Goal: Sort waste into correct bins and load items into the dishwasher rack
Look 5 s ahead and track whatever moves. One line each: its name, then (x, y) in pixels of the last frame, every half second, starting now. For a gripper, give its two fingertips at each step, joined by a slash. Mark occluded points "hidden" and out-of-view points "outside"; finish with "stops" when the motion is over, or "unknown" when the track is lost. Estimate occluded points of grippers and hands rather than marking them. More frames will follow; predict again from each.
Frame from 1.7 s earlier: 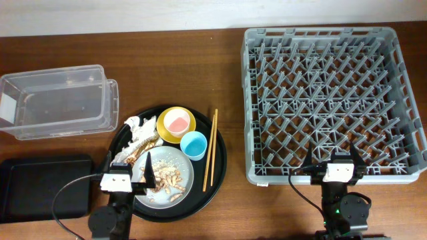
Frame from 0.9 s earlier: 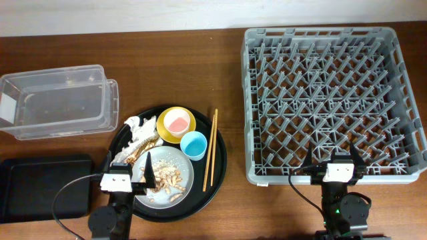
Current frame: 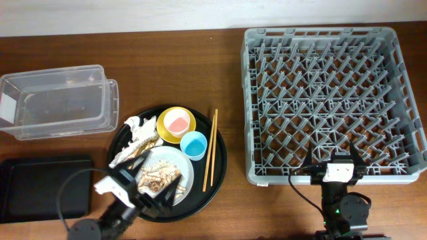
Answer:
gold foil wrapper: (141, 150) (139, 153) (138, 155) (137, 156) (136, 156) (134, 158) (132, 157) (115, 128) (67, 102) (69, 117) (69, 117)
pale grey plate: (162, 177) (162, 177) (162, 177) (162, 177) (162, 177) (164, 179) (168, 182) stops
food scraps: (161, 179) (161, 179) (161, 179) (161, 179) (161, 179) (163, 181) (168, 184) stops
robot's left gripper: (150, 151)/(179, 175) (113, 121)/(148, 122) (128, 144)/(145, 141) (132, 143)/(145, 141) (137, 146)/(139, 145) (132, 149)/(146, 147) (141, 151)/(141, 151) (102, 107)/(102, 107) (31, 88)/(41, 69) (105, 97)/(113, 89) (122, 137)/(135, 133)

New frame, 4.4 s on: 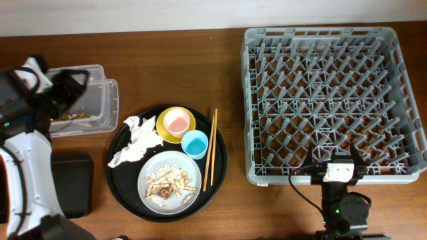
crumpled white napkin: (137, 141) (137, 141) (137, 141) (107, 109) (61, 90) (71, 99) (77, 105) stops
pale grey plate: (169, 183) (169, 183) (169, 183) (168, 183) (167, 183) (167, 183) (167, 183) (167, 183) (167, 183) (167, 184) (163, 189)
food scraps: (169, 185) (169, 185) (169, 185) (168, 186) (167, 186) (167, 186) (167, 186) (167, 186) (167, 186) (167, 186) (163, 192)
light blue cup: (195, 144) (195, 144) (195, 144) (195, 146) (195, 147) (195, 147) (195, 147) (195, 147) (195, 147) (199, 155) (201, 158)
robot's left gripper: (80, 83)/(89, 73) (121, 135)/(135, 131) (129, 139)/(142, 135) (127, 116)/(127, 116) (42, 80)/(46, 75) (44, 96)/(60, 75) (160, 163)/(179, 158) (183, 187)/(198, 184) (185, 192)/(199, 193) (189, 196)/(196, 198) (194, 195)/(194, 195)

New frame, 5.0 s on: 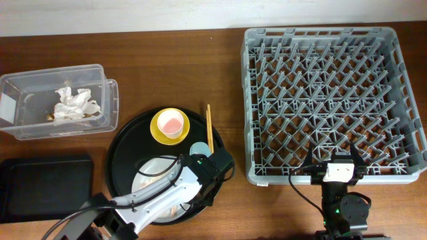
pale grey plate: (163, 189) (163, 185) (153, 181) (123, 173) (87, 165) (58, 159) (40, 156) (41, 156) (72, 166) (110, 176) (140, 175)
food scraps: (163, 192) (162, 188) (151, 184) (121, 179) (90, 180) (67, 183) (53, 186) stops
light blue cup: (201, 158) hidden hidden (171, 181) (165, 181) (172, 180) (175, 179) (175, 179) (175, 179) (176, 179) (182, 179)
wooden chopstick: (209, 148) (209, 148) (201, 149) (189, 150) (188, 150) (188, 150) (188, 150) (188, 150) (188, 150) (189, 150) (192, 150)
robot's left gripper: (194, 195)/(194, 195) (194, 190)/(194, 190) (181, 181)/(181, 181) (154, 171)/(154, 171) (106, 140)/(106, 140) (48, 124)/(48, 124) (17, 131)/(17, 131) (10, 138)/(10, 138) (25, 142)/(25, 142) (130, 161)/(130, 161) (139, 166)/(154, 158)

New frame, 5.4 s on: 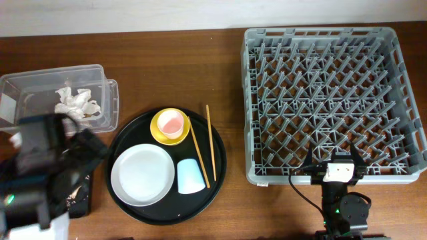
light blue cup: (190, 177) (187, 177) (184, 177) hidden hidden (186, 170) (185, 167) hidden (185, 150) hidden (302, 62)
robot's left gripper: (62, 173)/(94, 141) (35, 203)/(54, 159) stops
robot's right gripper: (312, 144)/(350, 144) (262, 188)/(284, 154) (285, 132)/(313, 116) (199, 159)/(235, 157) (157, 191)/(191, 194) (158, 188)/(190, 185) (170, 175)/(180, 172) (182, 147)/(197, 141) (164, 160)/(177, 152) (172, 159)/(172, 159) (290, 56)/(290, 56)

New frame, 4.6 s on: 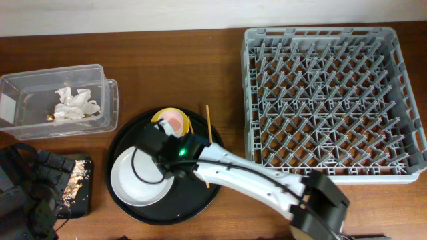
light blue cup: hidden (302, 62) (307, 69) (312, 76) (319, 76) (325, 75) (325, 75) (323, 75) (309, 77) (289, 81) (290, 85)
robot's right gripper: (171, 154)/(172, 154) (308, 54)/(308, 54) (320, 70)/(320, 71) (324, 63)/(323, 64) (330, 63)/(334, 68) (339, 55)/(347, 63) (337, 63)/(348, 73) (330, 70)/(333, 73) (332, 56)/(332, 56) (299, 71)/(299, 72) (299, 72)/(299, 72)

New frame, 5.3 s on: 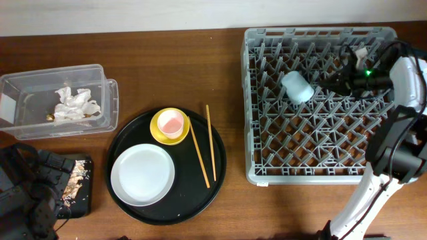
wooden chopstick: (211, 143) (211, 143) (211, 143) (211, 143) (211, 143) (211, 143) (224, 121) (260, 83) (283, 74) hidden hidden
robot's right gripper: (322, 83)/(322, 83) (290, 57)/(290, 57) (298, 78)/(299, 78) (269, 85)/(286, 88) (201, 141)/(214, 136) (205, 144)/(214, 141) (210, 144)/(211, 143) (284, 71)/(285, 71) (266, 78)/(283, 78) (239, 103)/(264, 99) (262, 98)/(273, 97)

